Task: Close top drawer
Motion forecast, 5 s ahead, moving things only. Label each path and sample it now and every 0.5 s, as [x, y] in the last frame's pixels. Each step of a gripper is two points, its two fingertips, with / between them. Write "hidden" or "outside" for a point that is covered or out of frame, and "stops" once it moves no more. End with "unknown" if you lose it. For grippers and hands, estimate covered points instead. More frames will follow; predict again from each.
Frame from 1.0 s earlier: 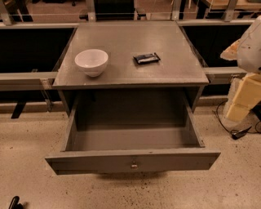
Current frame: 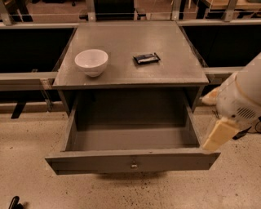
grey drawer with knob: [133, 129] [133, 129] [133, 129] [133, 129] [133, 129] [133, 129] [133, 129] [133, 120] [133, 117] stops
robot gripper: [203, 100]/[206, 151] [186, 145]/[186, 164] [176, 166]/[177, 173] [167, 173]/[168, 179] [160, 173]/[161, 177] [160, 170]/[160, 177] [161, 166]/[159, 180] [163, 151]/[164, 200] [161, 149]/[162, 193] [156, 154]/[156, 175] [153, 152]/[154, 162]

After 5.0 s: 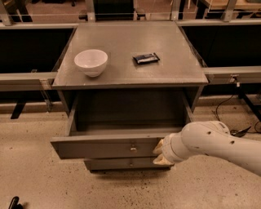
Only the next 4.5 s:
grey drawer with knob: [132, 116] [132, 108] [132, 99] [131, 95] [131, 94] [131, 94] [131, 92] stops
robot gripper: [153, 152]/[154, 162] [152, 138]/[154, 171] [150, 125]/[152, 173] [147, 123]/[149, 162] [146, 124]/[146, 145] [145, 124]/[145, 130] [145, 120]/[147, 137] [145, 116]/[148, 147] [146, 116]/[149, 151] [146, 115]/[148, 159]

